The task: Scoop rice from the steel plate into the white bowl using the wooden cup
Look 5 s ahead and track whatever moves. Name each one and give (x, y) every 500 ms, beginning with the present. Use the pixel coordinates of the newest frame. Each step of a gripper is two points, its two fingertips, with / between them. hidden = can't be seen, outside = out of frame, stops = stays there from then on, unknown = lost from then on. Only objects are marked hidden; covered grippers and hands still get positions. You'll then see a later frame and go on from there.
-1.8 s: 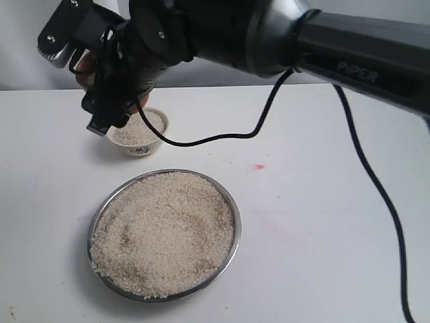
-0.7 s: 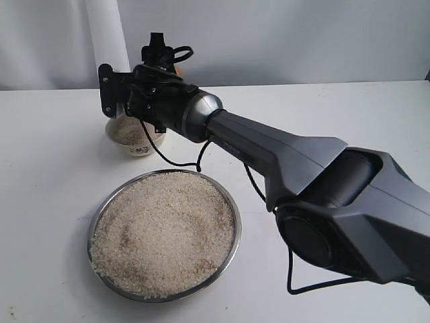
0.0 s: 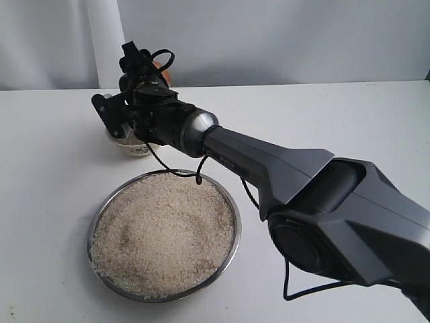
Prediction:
wooden cup: (152, 82) (149, 83) (145, 81) (143, 78) (142, 55) (150, 85) (159, 128) (175, 143) (192, 152) (209, 160) (208, 164)
robot's right gripper: (155, 94)/(138, 59) (155, 91)/(129, 61) (154, 87)/(124, 62) (152, 80)/(119, 57) (151, 62)/(120, 34) (144, 76)/(138, 32) (149, 148)/(152, 103) (214, 189)/(204, 148) (219, 191)/(203, 152) (228, 180)/(208, 143) (226, 181)/(202, 147)

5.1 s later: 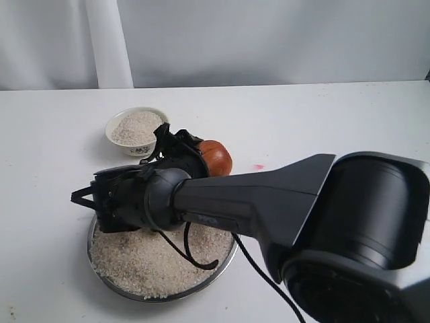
wooden cup: (207, 165) (196, 194) (191, 196) (182, 205) (172, 212) (160, 208) (157, 181) (138, 149) (128, 95) (154, 72) (158, 79)
steel plate of rice: (165, 235) (165, 235) (165, 235) (164, 235) (161, 236) (153, 240) stops
robot's right gripper: (225, 183)/(201, 149) (215, 212)/(194, 176) (212, 218)/(193, 181) (198, 234)/(186, 192) (182, 244)/(171, 202) (154, 246)/(156, 202) (155, 213)/(167, 173) (135, 194)/(150, 156) (118, 107)/(136, 66) (150, 97)/(163, 56) (142, 94)/(151, 56)

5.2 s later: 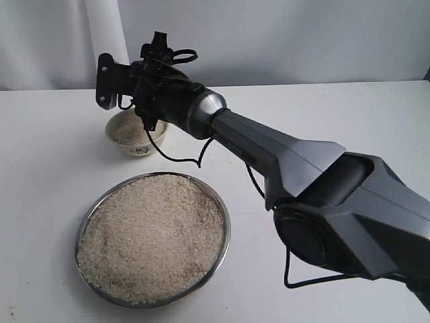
wooden cup: (160, 82) (157, 85) (158, 82) (158, 79) (150, 74) (142, 68) (137, 66) (135, 65) (133, 58) (153, 88) (186, 147)
robot's right gripper: (152, 98)/(156, 59) (159, 104)/(150, 68) (161, 96)/(145, 62) (162, 90)/(142, 57) (155, 79)/(130, 48) (143, 75)/(114, 47) (135, 73)/(104, 45) (140, 73)/(110, 44) (133, 76)/(128, 32) (166, 127)/(174, 87) (189, 181)/(192, 141)

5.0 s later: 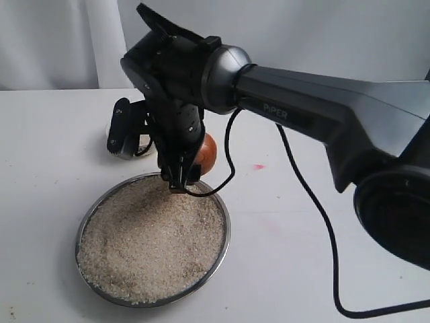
wooden cup: (188, 151) (183, 142) (187, 154) (186, 174) (183, 188) (176, 194) (169, 200) (160, 207) (151, 214) (143, 197) (133, 166)
robot's right gripper: (188, 182)/(190, 141) (191, 163)/(188, 120) (216, 177)/(203, 138) (208, 188)/(188, 152) (201, 206)/(178, 171) (198, 218)/(178, 182) (186, 234)/(169, 195) (174, 241)/(159, 200) (159, 246)/(149, 203) (137, 243)/(142, 199) (122, 197)/(137, 157)

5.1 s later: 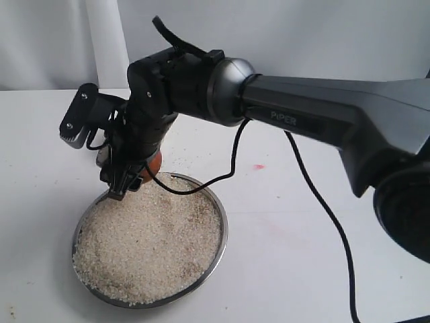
wooden cup: (131, 160) (121, 118) (136, 86) (152, 84) (155, 86) (152, 83) (152, 80) (152, 75) (152, 69) (147, 69) (143, 73)
robot's right gripper: (116, 186)/(131, 146) (102, 122)/(120, 80) (123, 103)/(134, 62) (155, 98)/(160, 59) (158, 101)/(154, 62) (154, 97)/(138, 62) (155, 93)/(133, 61) (161, 87)/(138, 56) (159, 78)/(132, 49) (150, 77)/(121, 49) (157, 90)/(128, 65)

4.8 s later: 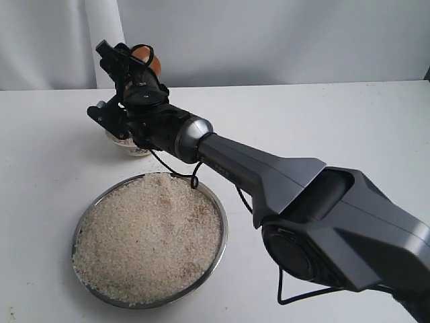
wooden cup: (142, 69) (146, 78) (137, 50) (117, 24) (249, 59) (310, 121) (304, 154) (301, 167) (292, 172) (290, 172) (285, 170)
robot's right gripper: (147, 79)/(118, 51) (155, 84)/(125, 58) (137, 76)/(133, 33) (100, 44)/outside (225, 84)/(253, 50) (277, 132)/(310, 113) (270, 160)/(298, 137) (269, 178)/(294, 160) (265, 184)/(289, 168) (262, 186)/(291, 168) (271, 142)/(301, 127)

